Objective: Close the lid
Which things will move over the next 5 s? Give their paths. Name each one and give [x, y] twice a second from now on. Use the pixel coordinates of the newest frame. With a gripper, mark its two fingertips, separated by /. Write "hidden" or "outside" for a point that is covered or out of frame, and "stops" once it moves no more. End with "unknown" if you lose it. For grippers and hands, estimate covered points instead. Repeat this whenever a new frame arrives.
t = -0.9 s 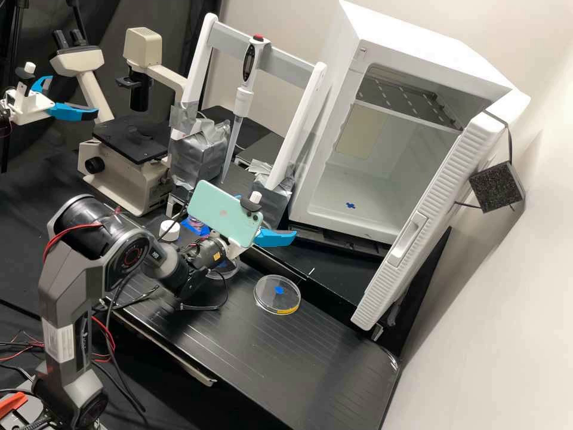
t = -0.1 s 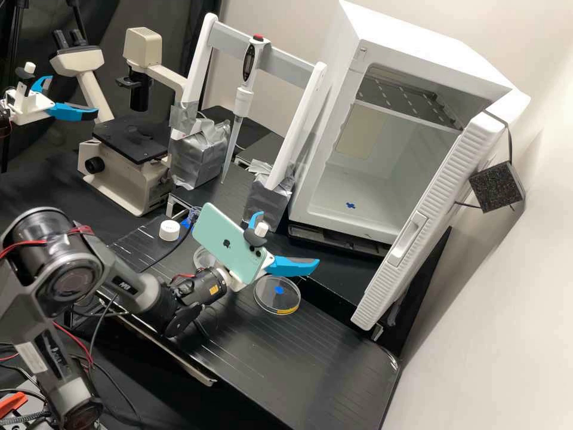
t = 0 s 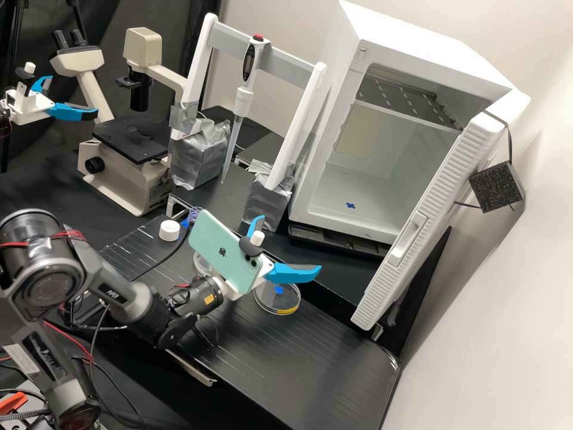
clear petri dish lid with blue mark: [278, 295] [278, 295] [278, 295] [278, 295] [278, 295] [278, 295] [278, 295] [266, 273] [254, 251] [242, 229] [234, 238]
robot's right gripper: [311, 273]/[261, 224] [302, 307]/[254, 254] [296, 317]/[250, 266] [300, 327]/[255, 274] [297, 325]/[252, 274] [294, 312]/[263, 278] [294, 312]/[263, 278] [293, 311]/[262, 277] [295, 311]/[264, 274] [260, 245]/[219, 217] [234, 235]/[191, 218]

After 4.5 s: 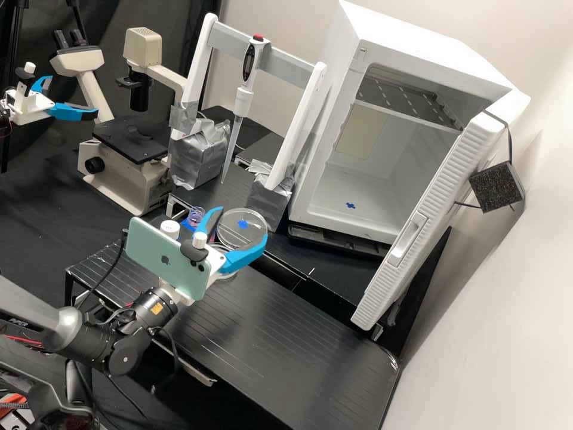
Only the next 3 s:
clear petri dish lid with blue mark: [242, 229] [234, 238] [226, 246] [220, 253] [219, 256] [218, 259] [218, 261]
robot's right gripper: [260, 245]/[219, 217] [234, 235]/[191, 218] [243, 259]/[201, 242] [241, 260]/[198, 243] [247, 277]/[183, 248] [251, 273]/[187, 244] [245, 233]/[177, 202]

